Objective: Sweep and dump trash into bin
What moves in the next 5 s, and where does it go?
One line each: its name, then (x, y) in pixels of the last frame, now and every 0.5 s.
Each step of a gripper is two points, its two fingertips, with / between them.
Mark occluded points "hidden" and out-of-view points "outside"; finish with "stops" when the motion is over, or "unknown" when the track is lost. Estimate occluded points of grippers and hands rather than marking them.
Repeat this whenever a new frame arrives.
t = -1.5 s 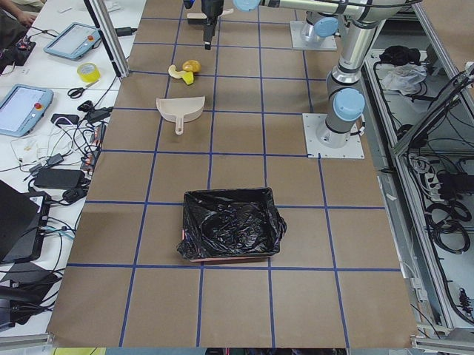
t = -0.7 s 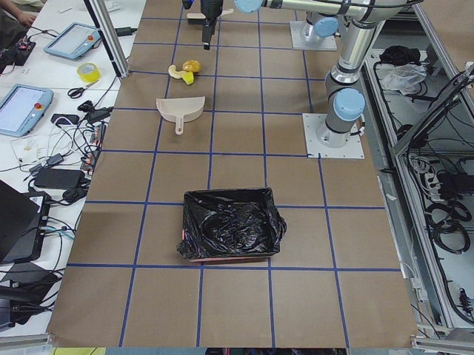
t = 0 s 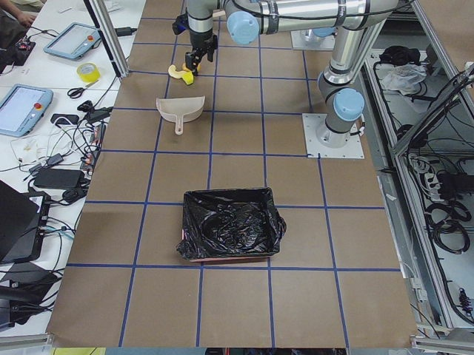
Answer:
robot's left gripper: (195, 75)/(209, 62) (177, 105)/(197, 99) (173, 124)/(194, 121) (173, 129)/(193, 126) (173, 129)/(192, 127) (173, 129)/(190, 127) (175, 129)/(189, 127) (178, 127)/(185, 126) stops
robot's right gripper: outside (218, 2)/outside (225, 12)/(223, 4) (227, 16)/(225, 8) (227, 18)/(226, 10) (227, 18)/(226, 12) (227, 17)/(226, 13) (226, 16)/(226, 13) (226, 14)/(226, 11) (225, 11)/(225, 9) (222, 12)/(221, 9)

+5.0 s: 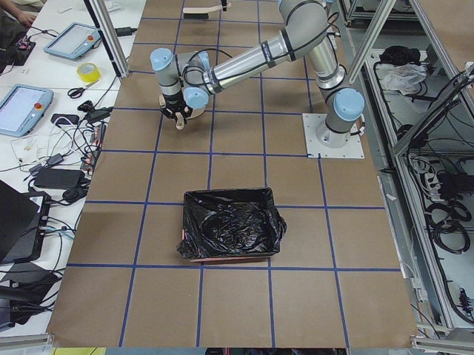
hand brush with black bristles: (202, 12) (197, 26) (192, 41) (190, 50) (190, 55) (191, 60) (192, 65) (193, 71) (195, 76) stops
robot's right gripper: (222, 12)/(222, 9) (216, 23)/(216, 20) (213, 42)/(214, 38) (216, 54)/(216, 50) (217, 59)/(218, 55) (218, 63)/(219, 59) (219, 67)/(219, 63) (221, 72)/(221, 69) (225, 78)/(225, 74) (227, 84)/(226, 80) (227, 91)/(227, 87)

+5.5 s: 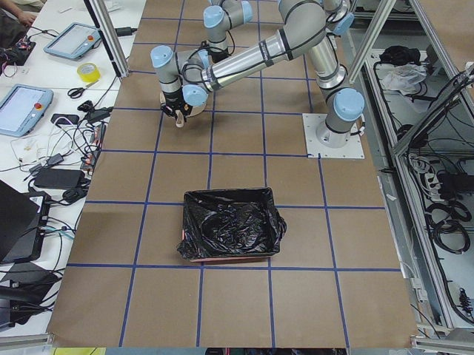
hand brush with black bristles: (195, 75) (189, 60) (184, 52) (182, 57) (181, 62) (181, 66) (183, 71) (186, 76) (189, 74) (190, 48) (190, 23)
robot's right gripper: (224, 86)/(224, 82) (215, 62)/(215, 59) (205, 51)/(205, 48) (202, 56)/(202, 53) (205, 65)/(205, 62) (209, 72)/(209, 69) (213, 79)/(213, 76) (216, 87)/(216, 84) (217, 88)/(217, 84) (211, 56)/(212, 53) (209, 22)/(210, 20)

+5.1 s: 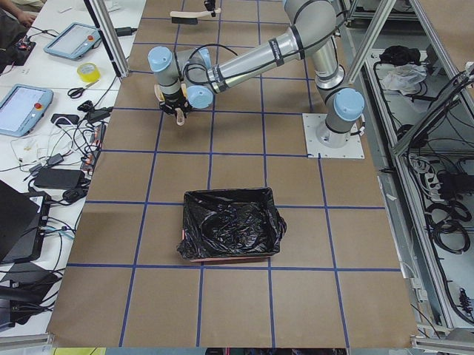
beige dustpan: (179, 98) (189, 117) (198, 136) (208, 156) (218, 189) (226, 215) (227, 225) (228, 234) (232, 231) stops
hand brush with black bristles: (190, 16) (194, 16) (199, 15) (203, 14) stops
pale curved peel piece: hidden hidden hidden hidden hidden hidden hidden (223, 217) (228, 214) (232, 212) (234, 210)
yellow sponge piece: hidden hidden hidden hidden hidden hidden hidden (215, 228) (223, 223) (228, 221) (228, 219)
orange-brown potato-like lump: (185, 90) (195, 111) (205, 131) (214, 152) (226, 186) (235, 213) (237, 220) (240, 226) (252, 220) (257, 220) (255, 227)
robot's left gripper: (178, 118)/(185, 117) (178, 128)/(186, 126) (183, 147)/(192, 147) (193, 183)/(202, 184) (198, 216)/(208, 219) (198, 247)/(208, 252) (193, 257)/(203, 261) (189, 254)/(199, 259) (194, 244)/(203, 251) (200, 234)/(208, 240) (198, 228)/(205, 236)
robot's right gripper: (213, 18)/(213, 15) (220, 11)/(220, 8) (223, 11)/(223, 9) (224, 12)/(224, 10) (224, 13)/(224, 10) (223, 13)/(223, 7) (221, 7)/outside outside outside outside outside

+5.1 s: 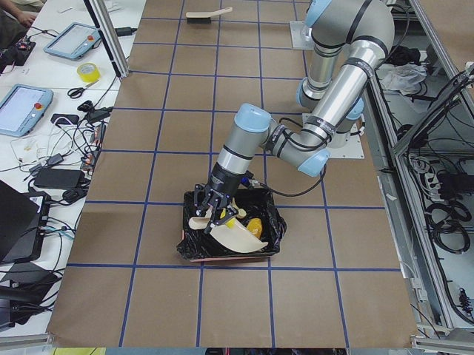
beige dustpan: (233, 229) (235, 226) (238, 223) (240, 220) (242, 202) (244, 183) (246, 164) (225, 117) (207, 104) (190, 100) (185, 103)
yellow sponge piece: (228, 219) hidden hidden hidden hidden hidden (231, 235) stops
robot's left gripper: (198, 227)/(206, 234) (206, 217)/(214, 224) (210, 208)/(219, 214) (214, 200)/(223, 206) (219, 196)/(229, 201) (217, 194)/(225, 201) (215, 168)/(223, 175) (202, 137)/(210, 143) (189, 123)/(197, 126) (176, 123)/(184, 125) (165, 124)/(172, 125)

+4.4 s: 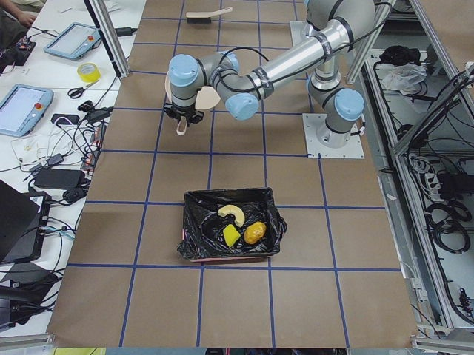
beige dustpan: (191, 100) (185, 103) (180, 106) (181, 108) stops
robot's left gripper: (178, 123)/(186, 125) (165, 125)/(173, 125) (166, 122)/(173, 123) (168, 124)/(174, 125) (170, 126)/(177, 127) (171, 128)/(178, 129) (165, 120)/(184, 120) (171, 90)/(192, 87) (191, 62)/(211, 54) (210, 53)/(225, 41) (223, 49)/(231, 35)

